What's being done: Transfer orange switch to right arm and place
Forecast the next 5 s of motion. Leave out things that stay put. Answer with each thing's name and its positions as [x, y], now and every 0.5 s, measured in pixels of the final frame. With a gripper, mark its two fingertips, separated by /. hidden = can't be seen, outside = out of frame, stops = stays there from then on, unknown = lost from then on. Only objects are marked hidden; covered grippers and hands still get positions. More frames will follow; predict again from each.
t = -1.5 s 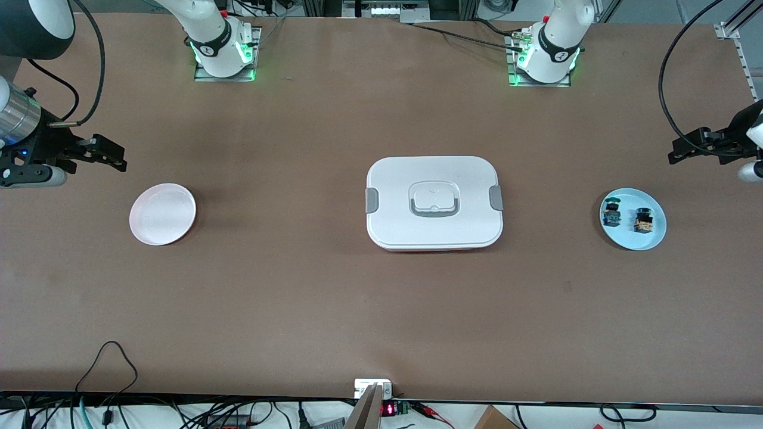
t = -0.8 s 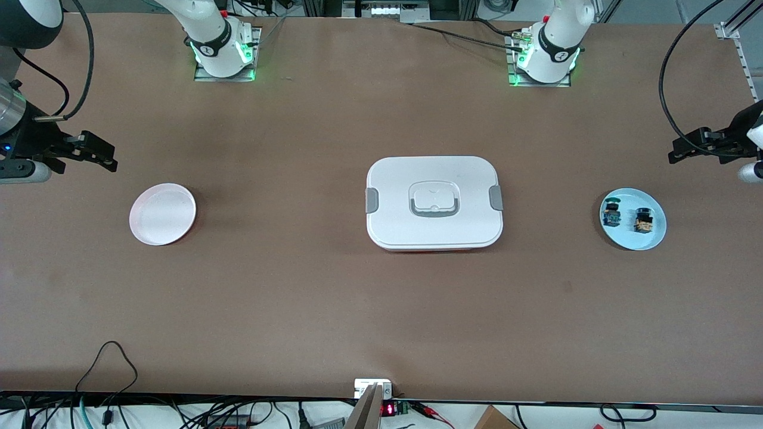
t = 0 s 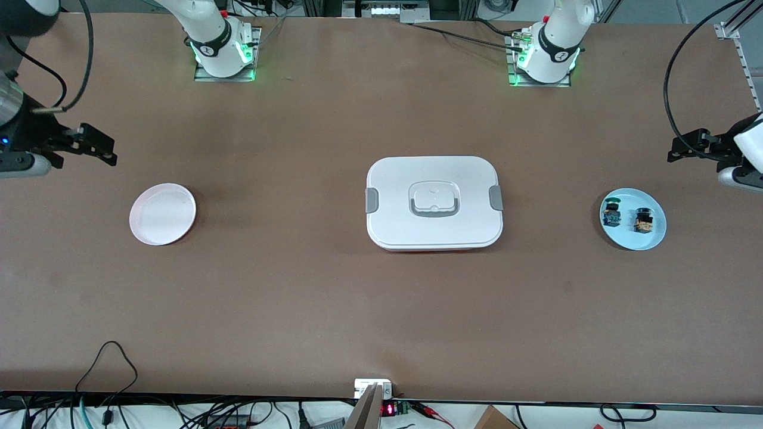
orange and black switch: [644, 220] [644, 220] [644, 220] [644, 220] [644, 220] [644, 220] [644, 220] [644, 220] [644, 220] [640, 218] [600, 206]
robot's left gripper: [670, 158]/[715, 167] [673, 163]/[700, 192] [657, 190]/[666, 223] [646, 198]/[650, 229] [644, 203]/[646, 233] [643, 204]/[644, 234] [643, 206]/[645, 235] [642, 208]/[643, 233] [642, 213]/[642, 235] [642, 210]/[642, 234] [599, 190]/[595, 217]
robot's right gripper: [63, 164]/[112, 162] [54, 159]/[105, 157] [56, 166]/[106, 164] [50, 164]/[100, 163] [28, 153]/[80, 152] [20, 153]/[72, 154] [59, 154]/[109, 151] [46, 151]/[98, 150] [36, 154]/[86, 156] [36, 157]/[87, 159] [38, 165]/[88, 167]

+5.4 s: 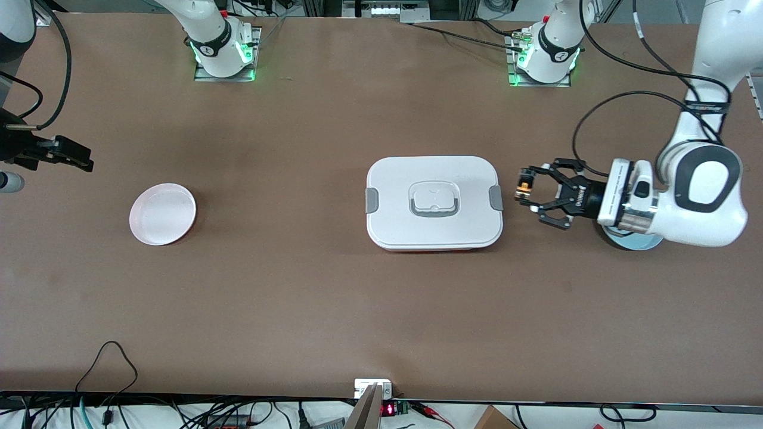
orange and black switch: [525, 186] [459, 162] [400, 147] [425, 136] [441, 124] stops
robot's left gripper: [527, 170]/[519, 199] [456, 142]/[447, 175] [404, 131]/[398, 166] [427, 118]/[423, 154] [443, 107]/[439, 144] stops
robot's right gripper: [39, 165]/[89, 167] [39, 166]/[89, 167] [89, 171]/[129, 168] [146, 162]/[170, 150] [207, 166]/[207, 151] [288, 174]/[282, 161] [386, 159]/[395, 143] [416, 154]/[422, 140] [431, 147]/[439, 130] [437, 142]/[446, 124] [444, 139]/[453, 122]

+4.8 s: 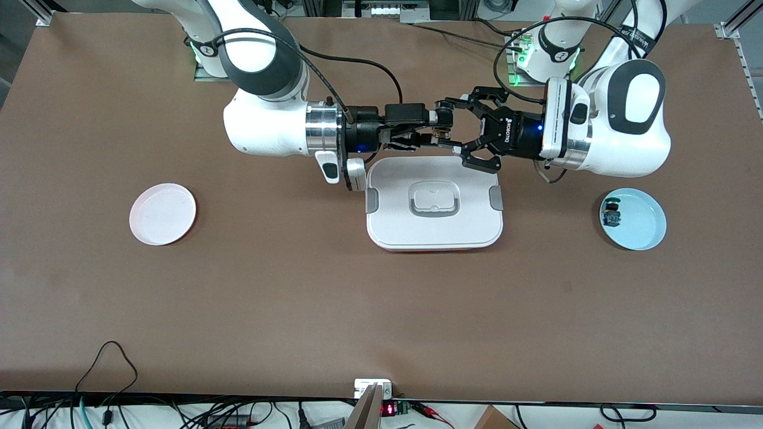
orange and black switch: [442, 122] [443, 121] [443, 120] [422, 126] [365, 142] [289, 161] [244, 166] [198, 175] [163, 189] [150, 194] [148, 194]
robot's left gripper: [444, 105]/[439, 141] [443, 105]/[439, 141] [444, 103]/[439, 142] [492, 115]/[487, 164] [585, 143]/[582, 188] [642, 156]/[642, 201] [639, 175]/[646, 221] [666, 219]/[706, 261] [651, 225]/[699, 257] [656, 169]/[707, 186] [656, 160]/[706, 171]
robot's right gripper: [442, 139]/[452, 120] [450, 136]/[455, 127] [451, 136]/[455, 127] [444, 141]/[449, 132] [378, 162]/[378, 152] [299, 176]/[301, 165] [256, 179]/[262, 168] [204, 186]/[212, 174] [164, 213]/[170, 200] [150, 224]/[155, 211] [155, 220]/[159, 207]

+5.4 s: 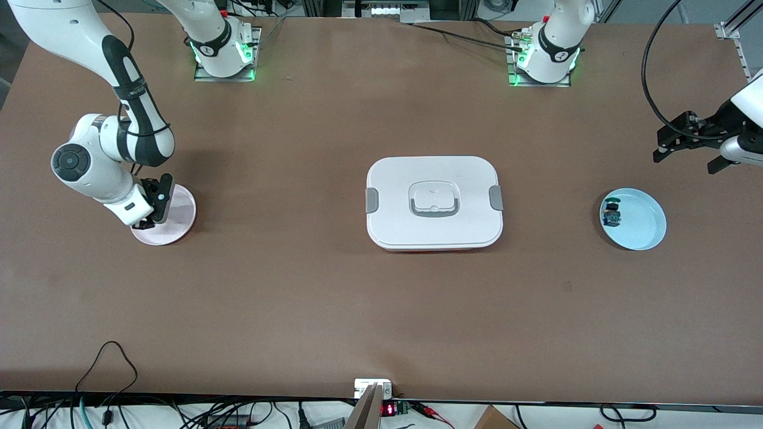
orange and black switch: [154, 198] [163, 211] stops
robot's left gripper: [656, 159]/[706, 169] [641, 156]/[690, 169] [639, 152]/[688, 166] [640, 151]/[689, 160] [651, 157]/[699, 164] [655, 161]/[702, 168] stops
robot's right gripper: [158, 220]/[162, 208] [165, 223]/[168, 211] [156, 233]/[164, 204] [127, 233]/[143, 202] [108, 221]/[140, 195] [104, 178]/[140, 173] [62, 172]/[108, 175] [65, 171]/[106, 179] [66, 172]/[107, 176] [65, 167]/[107, 171] [46, 157]/[91, 160]

